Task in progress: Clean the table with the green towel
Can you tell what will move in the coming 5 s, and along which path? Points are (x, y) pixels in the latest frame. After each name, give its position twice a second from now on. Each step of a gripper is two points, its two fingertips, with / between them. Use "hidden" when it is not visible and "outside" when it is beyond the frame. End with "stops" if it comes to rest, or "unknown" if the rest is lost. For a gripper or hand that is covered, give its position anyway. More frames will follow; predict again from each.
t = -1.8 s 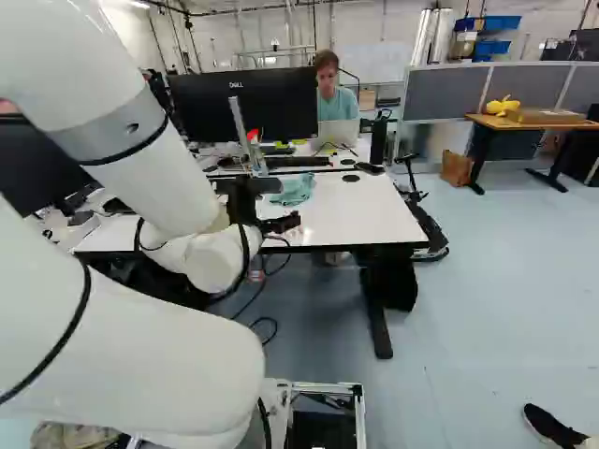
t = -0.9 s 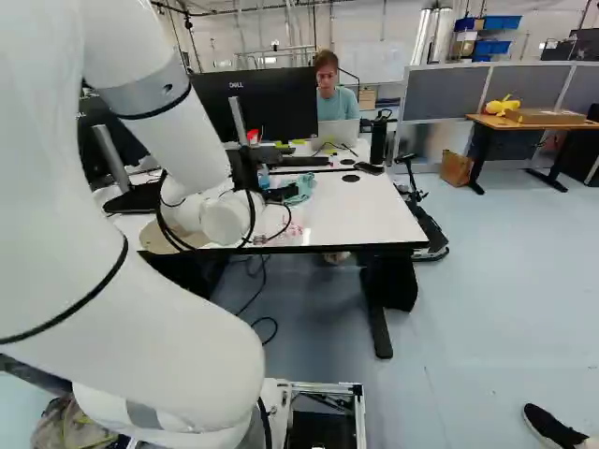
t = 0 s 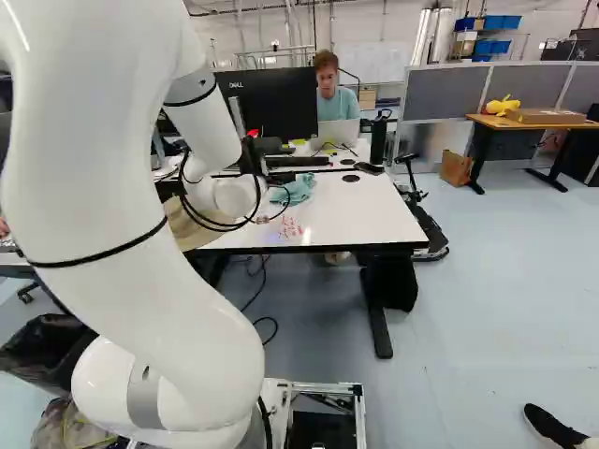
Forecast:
robot's right gripper: (257, 177)/(292, 176) (262, 172)/(296, 170) (271, 167)/(303, 165) (273, 165)/(305, 165) (274, 174)/(306, 173) (280, 179)/(311, 178) (281, 183)/(312, 183) (282, 184)/(313, 183) (285, 184)/(310, 183) (296, 184)/(300, 184) (297, 178)/(298, 178)

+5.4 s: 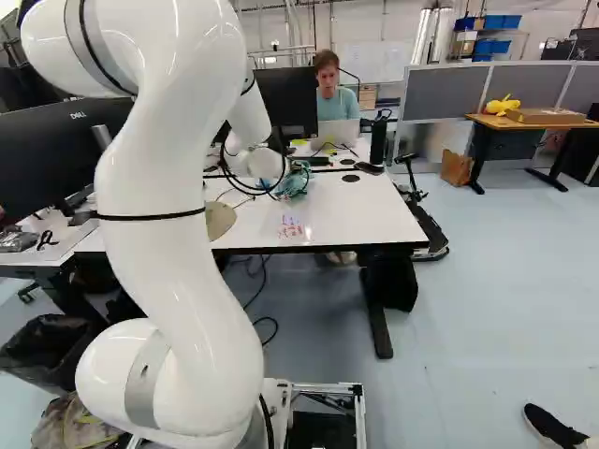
green towel: (291, 181) (286, 176) (281, 179) (280, 184) (282, 190) (285, 195) (287, 201) (287, 210) (287, 213) (288, 216) (286, 219)
robot's right gripper: (296, 172)/(298, 172) (295, 163)/(296, 163) (287, 167)/(289, 167) (285, 172)/(287, 172) (287, 178)/(289, 178) (290, 183)/(292, 183) (291, 189)/(292, 189) (292, 198)/(293, 198) (292, 202)/(294, 202) (292, 209)/(293, 209) (288, 215)/(290, 215)

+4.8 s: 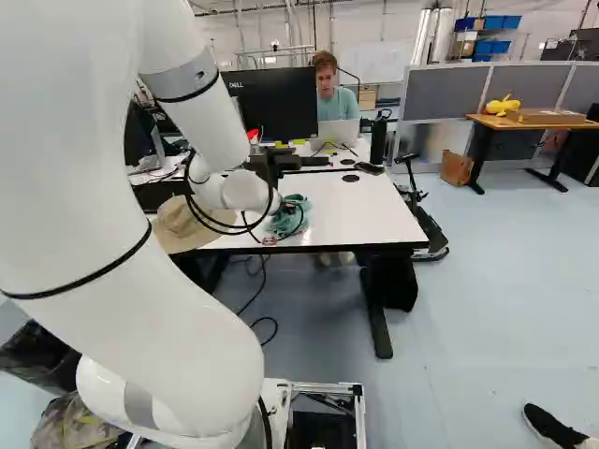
green towel: (288, 217) (285, 222) (285, 229) (291, 228) (297, 222) (295, 215) (290, 213) (282, 216) (279, 224) (286, 229) (298, 228)
robot's right gripper: (291, 213)/(293, 213) (284, 220)/(286, 220) (288, 226)/(290, 226) (303, 225)/(305, 225) (307, 217)/(308, 217) (302, 210)/(304, 210) (290, 208)/(292, 208) (278, 214)/(280, 214) (273, 222)/(275, 222) (284, 226)/(286, 226) (299, 225)/(301, 225)

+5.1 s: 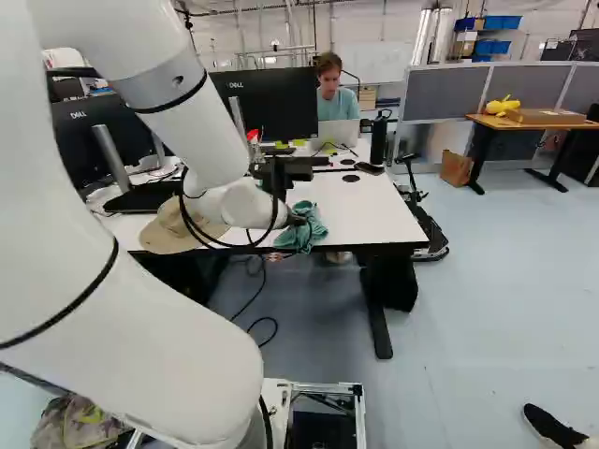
green towel: (301, 228) (300, 220) (291, 215) (277, 213) (269, 210) (260, 207) (251, 207) stops
robot's right gripper: (302, 223)/(304, 223) (302, 215)/(304, 215) (291, 211)/(293, 211) (277, 211)/(279, 211) (271, 202)/(273, 202) (263, 199)/(265, 198) (253, 197)/(255, 197) (255, 198)/(256, 198) stops

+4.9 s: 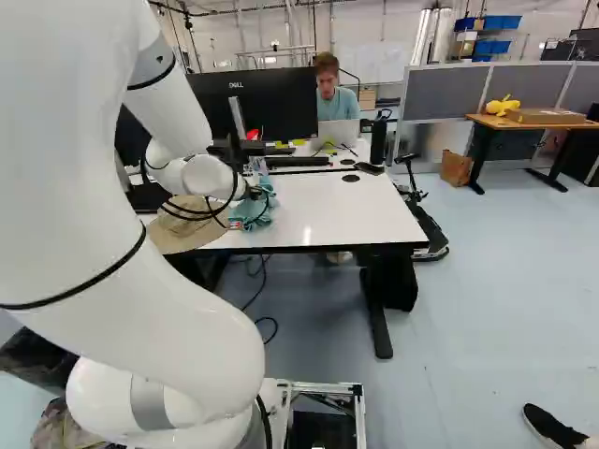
green towel: (253, 206) (253, 202) (265, 206) (270, 209) (275, 212) (279, 214) (278, 216) (276, 223) (281, 227) (291, 228) (302, 224)
robot's right gripper: (258, 198)/(260, 198) (259, 192)/(261, 192) (272, 194)/(274, 194) (283, 194)/(284, 194) (284, 202)/(285, 203) (284, 208)/(286, 208) (283, 211)/(285, 211) (279, 219)/(281, 219) (288, 222)/(290, 223) (303, 222)/(305, 222) (317, 218)/(319, 219)

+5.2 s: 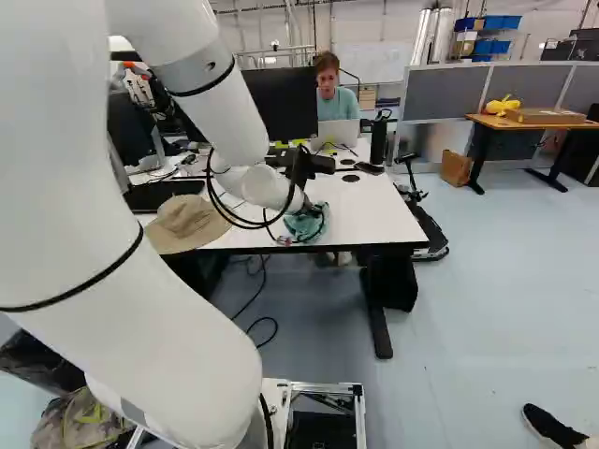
green towel: (306, 222) (305, 215) (303, 212) (297, 213) (290, 221) (296, 223) (302, 226) (305, 224) (304, 215) (295, 209) (285, 206)
robot's right gripper: (320, 215)/(322, 216) (320, 207)/(322, 208) (309, 205)/(311, 205) (297, 209)/(299, 210) (290, 217)/(292, 217) (292, 225)/(294, 225) (307, 223)/(309, 223) (314, 215)/(316, 215) (309, 207)/(311, 208) (298, 203)/(300, 203) (284, 194)/(286, 194)

